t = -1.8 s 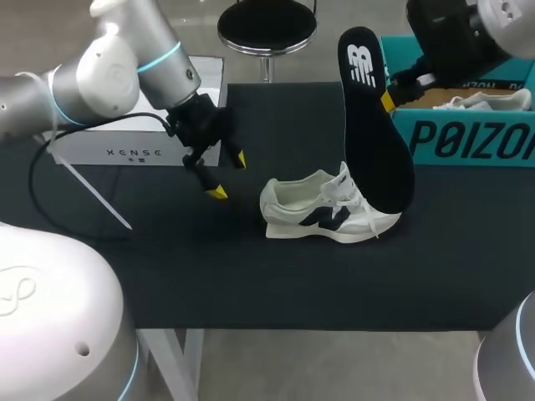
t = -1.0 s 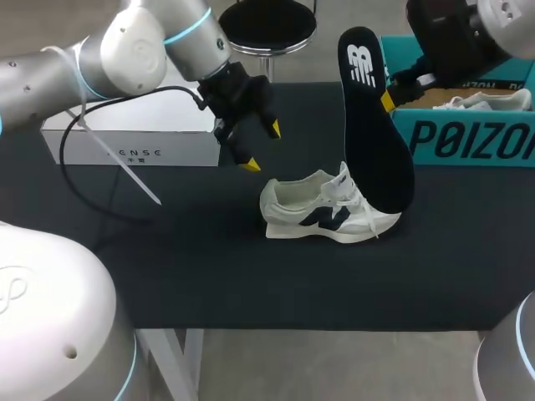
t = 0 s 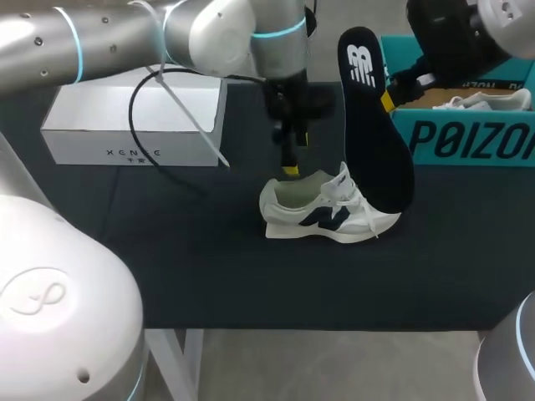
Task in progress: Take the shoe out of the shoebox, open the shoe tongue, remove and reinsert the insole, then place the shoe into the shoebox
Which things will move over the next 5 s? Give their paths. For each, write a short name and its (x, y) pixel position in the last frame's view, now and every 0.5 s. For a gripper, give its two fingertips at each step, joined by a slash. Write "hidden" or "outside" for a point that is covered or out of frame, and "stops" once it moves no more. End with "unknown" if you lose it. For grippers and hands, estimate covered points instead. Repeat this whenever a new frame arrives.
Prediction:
white sneaker: (327, 209) (327, 209) (327, 209) (327, 209) (325, 208) (315, 202) (307, 192) (305, 191) (306, 199) (315, 213) (317, 229)
robot's left gripper: (302, 148)/(294, 173) (306, 165)/(299, 192) (313, 181)/(308, 209) (314, 184)/(311, 203) (314, 195)/(314, 196) (306, 181)/(306, 182) (302, 164)/(301, 165) (309, 173)/(308, 173) (311, 177)/(309, 178) (324, 192)/(323, 192) (326, 211)/(324, 211)

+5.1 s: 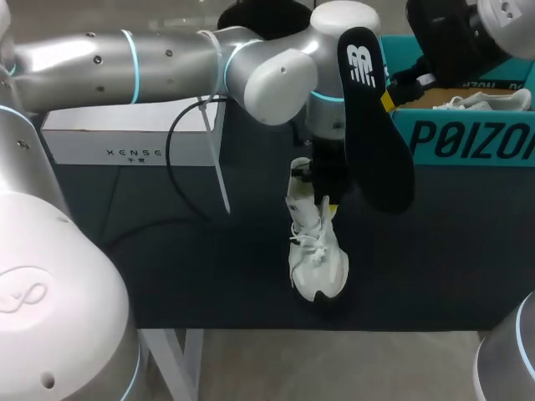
robot's left gripper: (326, 213)/(324, 213) (332, 221)/(325, 221) (349, 200)/(311, 201) (318, 145)/(278, 158) (284, 145)/(246, 162) (265, 160)/(233, 184) (261, 146)/(243, 179) (258, 134)/(255, 170) (274, 131)/(275, 166) (282, 123)/(282, 158) (282, 121)/(282, 157)

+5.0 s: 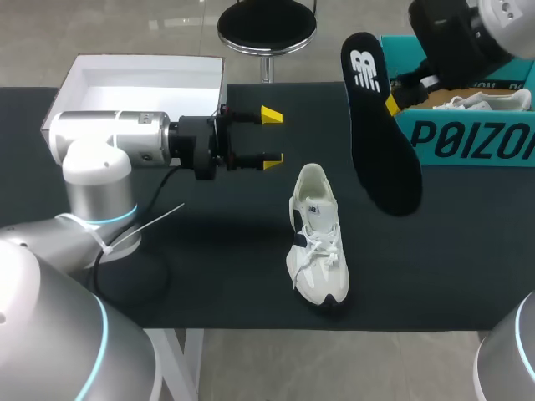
black and blue insole: (379, 129) (391, 136) (367, 145) (336, 150) (316, 148) (302, 150) (289, 152) (287, 154) (288, 156) (290, 158) (289, 160)
robot's left gripper: (282, 121)/(282, 157) (282, 121)/(282, 157) (282, 121)/(282, 157) (282, 121)/(282, 157) (282, 121)/(282, 157) (282, 121)/(282, 157) (282, 121)/(282, 157) (284, 128)/(284, 150) (284, 140)/(284, 142) stops
robot's right gripper: (389, 110)/(390, 110) (402, 114)/(402, 114) (377, 124)/(378, 124) (345, 127)/(345, 127) (324, 124)/(324, 124) (297, 120)/(297, 120) (290, 127)/(290, 127) (298, 129)/(298, 129) (296, 131)/(296, 131) (296, 130)/(307, 134) (341, 126)/(382, 130)

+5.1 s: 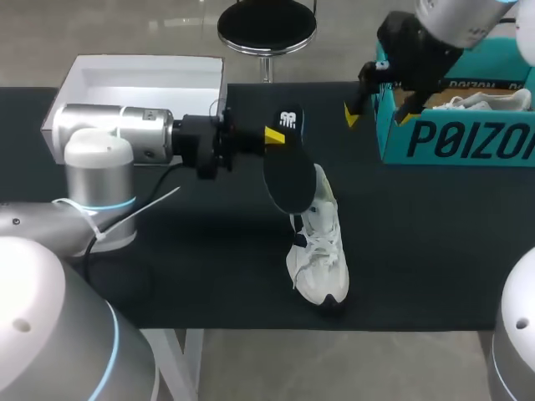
black and blue insole: (289, 160) (296, 157) (298, 160) (298, 160) (298, 160) (299, 152) (298, 135) (298, 116) (301, 102) (299, 89) (300, 89)
robot's left gripper: (284, 142)/(284, 144) (291, 138)/(291, 140) (293, 140)/(293, 142) (292, 140)/(292, 142) (293, 141)/(292, 143) (293, 136)/(292, 138) (295, 135)/(295, 137) (292, 124)/(292, 126) (296, 124)/(295, 125) (295, 108)/(294, 109) (296, 108)/(295, 108)
robot's right gripper: (349, 123)/(392, 123) (353, 112)/(397, 87) (351, 107)/(395, 75) (346, 100)/(389, 68) (339, 101)/(382, 71) (335, 100)/(378, 71) (332, 102)/(375, 75) (334, 103)/(377, 76) (329, 104)/(372, 77) (335, 102)/(378, 74) (357, 97)/(403, 67)

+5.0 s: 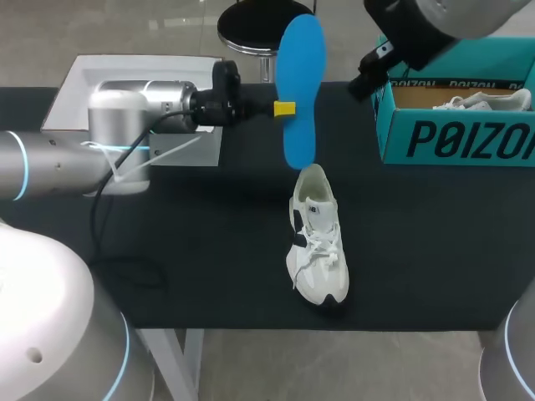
black and blue insole: (300, 89) (303, 88) (301, 89) (302, 98) (301, 103) (301, 105) (301, 104) stops
robot's right gripper: (357, 97)/(403, 67) (359, 101)/(405, 70) (359, 99)/(403, 67) (357, 101)/(402, 70) (363, 99)/(407, 69) (372, 102)/(417, 69) (369, 104)/(414, 72) (355, 110)/(402, 80) stops

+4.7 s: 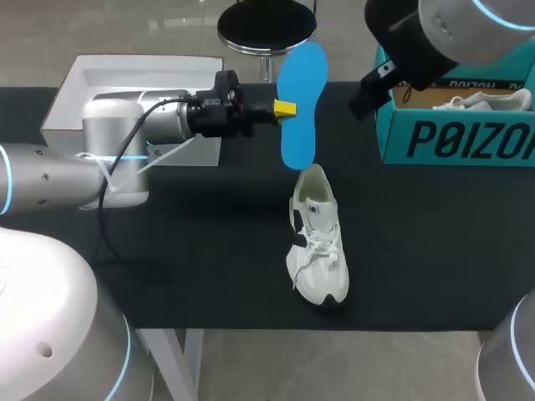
black and blue insole: (301, 104) (298, 99) (295, 93) (293, 91) (292, 94) (291, 100) (290, 105) (288, 109) (285, 114) (283, 126) (280, 140)
robot's left gripper: (296, 111)/(295, 110) (295, 110)/(295, 109) (287, 115)/(286, 116) (287, 115)/(286, 116) (281, 111)/(281, 113) (279, 114)/(279, 116) (279, 116)/(279, 119) (279, 116)/(279, 119) (276, 112)/(276, 115) (270, 126)/(270, 129) (271, 124)/(270, 127)

